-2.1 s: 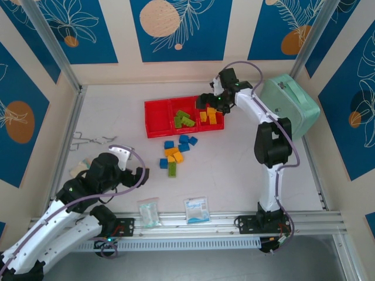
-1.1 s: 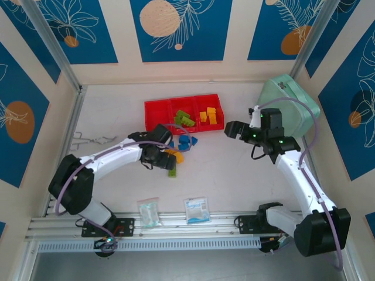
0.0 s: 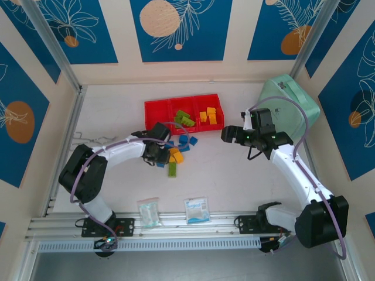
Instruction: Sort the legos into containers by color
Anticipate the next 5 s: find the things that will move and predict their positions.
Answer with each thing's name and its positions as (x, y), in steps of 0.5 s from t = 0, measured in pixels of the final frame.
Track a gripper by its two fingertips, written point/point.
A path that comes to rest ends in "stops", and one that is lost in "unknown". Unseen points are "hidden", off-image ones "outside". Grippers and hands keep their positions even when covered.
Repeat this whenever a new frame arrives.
blue square lego brick: (161, 163) (158, 164) (155, 135) (157, 120) (159, 121) (159, 122) (159, 122) (159, 122) (159, 122) (159, 122) hidden
long green lego brick: (172, 170) (172, 170) (172, 170) (172, 170) (172, 170) (172, 170) (172, 170) hidden (170, 170) (172, 161) (178, 128)
robot's left gripper: (158, 158)/(165, 159) (156, 159)/(162, 160) (147, 137)/(153, 137) (154, 111)/(159, 110) (150, 114)/(165, 111) (146, 129)/(166, 127) (154, 166)/(173, 168) (158, 169)/(176, 171) (168, 168)/(176, 169) (171, 160)/(177, 161) (177, 119)/(183, 120)
robot's right gripper: (225, 134)/(243, 137) (226, 135)/(244, 137) (223, 137)/(241, 138) (223, 144)/(241, 144) (223, 144)/(241, 145) (222, 146)/(240, 147) stops

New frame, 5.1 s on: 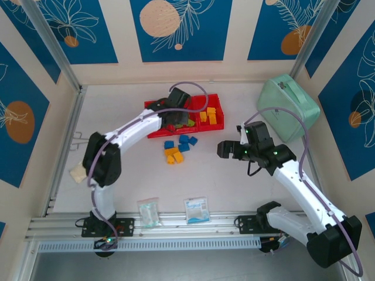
robot's left gripper: (177, 116)/(183, 116) (178, 108)/(184, 108) (167, 115)/(185, 117) (162, 157)/(179, 160) (161, 161)/(173, 164) (164, 155)/(174, 158) (164, 157)/(170, 158) (153, 147)/(159, 147) (145, 123)/(151, 122) (148, 124)/(155, 123) (163, 118)/(169, 117)

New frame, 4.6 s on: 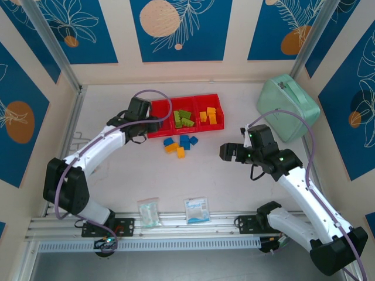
orange lego brick: (181, 153) (181, 153) (181, 153) hidden hidden hidden hidden hidden hidden (163, 124) (163, 124)
robot's left gripper: (149, 125)/(155, 124) (171, 114)/(177, 113) (204, 101)/(210, 99) (195, 101)/(213, 100) (170, 126)/(191, 129) (172, 150)/(190, 152) (178, 153)/(189, 153) (178, 152)/(184, 152) (156, 132)/(162, 131) (156, 110)/(163, 109) (151, 109)/(166, 108)
robot's right gripper: (224, 151)/(245, 152) (224, 151)/(245, 153) (229, 158)/(249, 160) (230, 162)/(251, 165) (223, 156)/(244, 158) (228, 148)/(250, 148) (230, 148)/(252, 148) (230, 149)/(252, 149) (229, 149)/(251, 149) (228, 150)/(250, 150) (228, 152)/(249, 150)

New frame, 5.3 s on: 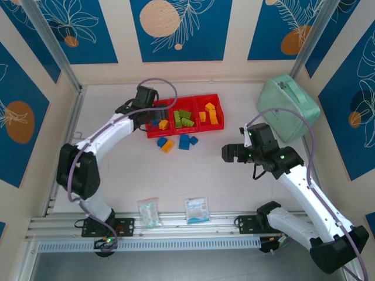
orange lego brick: (202, 117) (202, 117) (202, 117) (202, 117) (204, 116) (206, 115) (207, 115) (207, 115) (207, 112) stops
orange lego brick: (214, 120) (214, 120) (214, 120) (214, 120) (216, 119) (217, 118) (218, 118) (219, 118) (219, 114) stops
robot's left gripper: (145, 113)/(162, 111) (165, 117)/(177, 122) (156, 111)/(165, 116) (158, 117)/(163, 121) (161, 119)/(167, 123) (162, 119)/(168, 123) (165, 119)/(171, 124) (166, 121)/(172, 127) (168, 122)/(174, 126) (166, 111)/(174, 115) (165, 124)/(174, 128)
robot's right gripper: (227, 152)/(248, 150) (225, 149)/(246, 148) (226, 150)/(248, 148) (226, 150)/(247, 149) (225, 148)/(247, 147) (224, 149)/(246, 147) (225, 148)/(247, 146) (221, 147)/(243, 144) (221, 147)/(244, 145) (222, 147)/(244, 145) (223, 149)/(245, 147)

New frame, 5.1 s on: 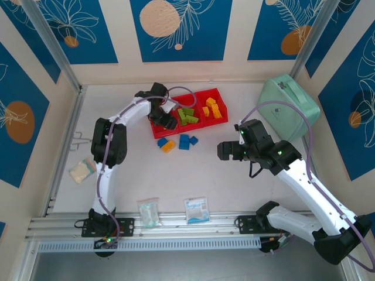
red three-compartment tray: (188, 114) (187, 113) (185, 113) (184, 111) (177, 106) stops
long green lego brick: (181, 115) (180, 114) (179, 114) (178, 112) (172, 108) stops
orange square lego brick: (210, 102) (209, 101) (207, 101) (204, 97) (192, 89) stops
long green lego brick: (183, 121) (182, 119) (180, 119) (180, 118) (175, 112) stops
long green lego brick: (187, 111) (186, 110) (185, 110) (183, 108) (175, 104) stops
long green lego brick: (192, 119) (190, 118) (189, 118) (188, 116) (182, 109) stops
orange lego brick: (206, 111) (204, 110) (203, 110) (202, 107) (192, 97) stops
orange square lego brick: (214, 108) (213, 106) (212, 106) (209, 102) (197, 93) stops
orange lego brick: (217, 114) (216, 112) (214, 112) (212, 108) (202, 97) stops
robot's left gripper: (165, 124)/(174, 128) (162, 123)/(170, 127) (158, 119)/(167, 124) (159, 121)/(169, 122) (158, 122)/(164, 121) (160, 119)/(171, 124) (158, 114)/(167, 120) (157, 117)/(164, 124) (153, 116)/(160, 123) (152, 114)/(162, 122) (155, 113)/(164, 120)

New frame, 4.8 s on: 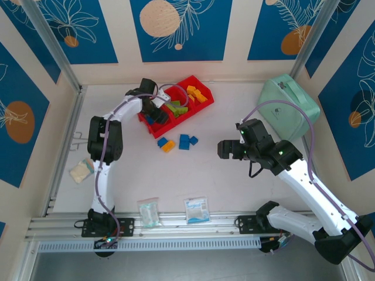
red three-compartment tray: (176, 107) (176, 107) (175, 107) (175, 107) (173, 109) (170, 112) (167, 114) (164, 117) (162, 119) stops
blue square lego brick: (150, 120) (151, 121) (152, 125) (151, 125) (147, 125) (142, 126) (138, 126) hidden hidden hidden (129, 126)
long green lego brick: (171, 108) (172, 109) (171, 109) (171, 108) (168, 111) (165, 114) (163, 116) hidden hidden hidden (154, 121)
orange square lego brick: (191, 90) (191, 90) (190, 90) (190, 90) (190, 94) (190, 98) (190, 102) (190, 106) (189, 110) stops
long green lego brick: (175, 113) (175, 113) (175, 114) (175, 114) (171, 116) (166, 119) (163, 121) hidden hidden hidden (154, 127)
long green lego brick: (174, 104) (174, 104) (173, 105) (173, 105) (171, 107) (169, 110) (168, 111) hidden hidden hidden (162, 119)
long green lego brick: (181, 110) (181, 110) (180, 111) (180, 111) (178, 113) (174, 117) (172, 119) hidden hidden hidden (163, 128)
orange lego brick: (192, 98) (192, 98) (191, 98) (191, 98) (189, 102) (187, 107) (185, 112) (183, 115) (182, 119) stops
orange square lego brick: (197, 94) (197, 94) (196, 94) (196, 94) (196, 98) (195, 102) (194, 107) (193, 111) (191, 116) stops
orange lego brick: (201, 98) (201, 98) (200, 98) (200, 98) (200, 103) (199, 108) (197, 114) (195, 119) (193, 124) (192, 126) hidden
robot's left gripper: (154, 112)/(164, 120) (156, 116)/(163, 123) (157, 118)/(161, 122) (155, 108)/(160, 112) (155, 104)/(161, 107) (156, 109)/(162, 111) (157, 112)/(164, 114) (177, 113)/(183, 116) (178, 114)/(191, 120) (147, 134)/(167, 138) (110, 153)/(133, 151)
robot's right gripper: (223, 148)/(246, 147) (224, 149)/(247, 148) (224, 142)/(247, 142) (211, 93)/(229, 94) (201, 87)/(214, 86) (199, 100)/(209, 102) (194, 116)/(202, 120) (209, 120)/(224, 123) (219, 129)/(237, 130) (196, 155)/(216, 155) (174, 150)/(193, 151)

